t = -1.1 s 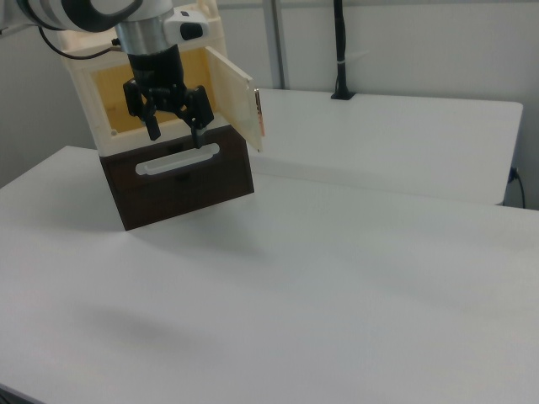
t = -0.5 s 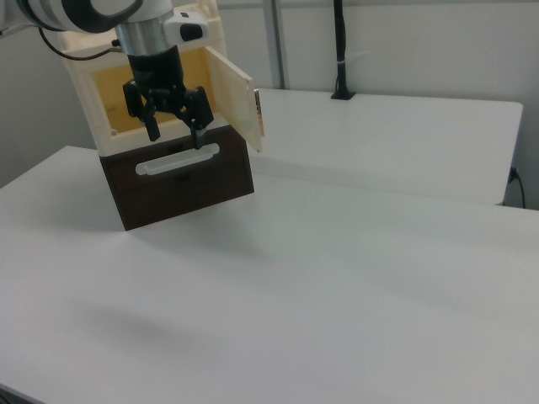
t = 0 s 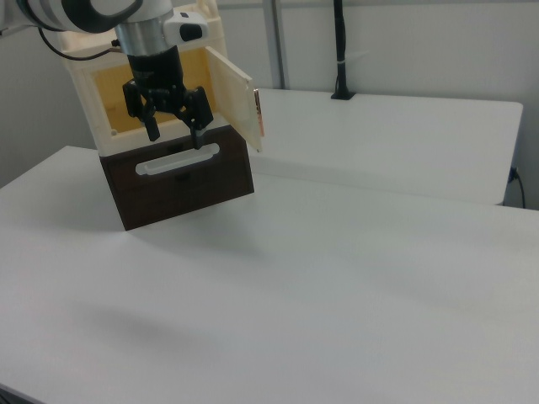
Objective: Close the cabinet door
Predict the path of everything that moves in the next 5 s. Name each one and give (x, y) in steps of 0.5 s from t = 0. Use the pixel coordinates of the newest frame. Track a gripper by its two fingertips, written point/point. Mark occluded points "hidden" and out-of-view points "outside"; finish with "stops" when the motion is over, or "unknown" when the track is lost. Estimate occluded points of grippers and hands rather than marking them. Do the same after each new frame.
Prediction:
cream cabinet door with copper handle: (234, 97) (234, 97) (234, 97) (234, 97) (233, 97) (229, 99) (225, 100) (207, 100) (181, 100) (168, 97) (162, 93)
gripper: (199, 147)/(159, 140) (205, 140)/(165, 134) (225, 130)/(200, 126) (259, 114)/(258, 114) (302, 97)/(302, 96) (300, 105)/(300, 104) (283, 109)/(283, 108) (235, 126)/(234, 126) (194, 128)/(193, 128) (158, 121)/(157, 121) (141, 106)/(141, 106)

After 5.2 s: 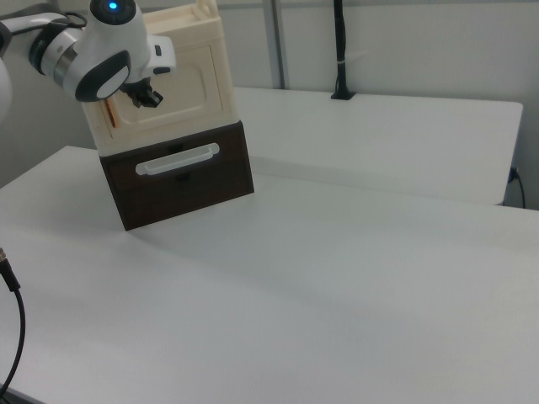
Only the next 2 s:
gripper: (140, 105)/(140, 104) (145, 98)/(144, 98) (167, 131)/(158, 127) (190, 144)/(151, 134) (199, 148)/(160, 138)

